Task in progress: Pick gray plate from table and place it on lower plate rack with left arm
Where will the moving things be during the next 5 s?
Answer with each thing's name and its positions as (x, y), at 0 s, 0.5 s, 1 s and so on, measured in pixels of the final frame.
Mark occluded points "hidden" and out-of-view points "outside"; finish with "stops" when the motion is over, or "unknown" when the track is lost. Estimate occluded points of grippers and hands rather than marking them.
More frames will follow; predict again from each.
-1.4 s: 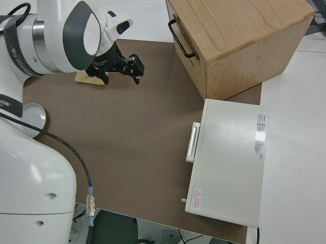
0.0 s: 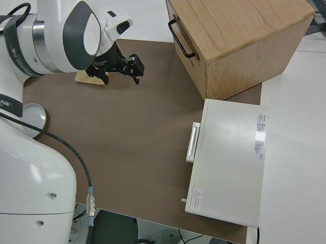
gray plate: (30, 121) (30, 121) (30, 121) (30, 121) (30, 121) (31, 119) (32, 117) (26, 115) (19, 113) hidden hidden

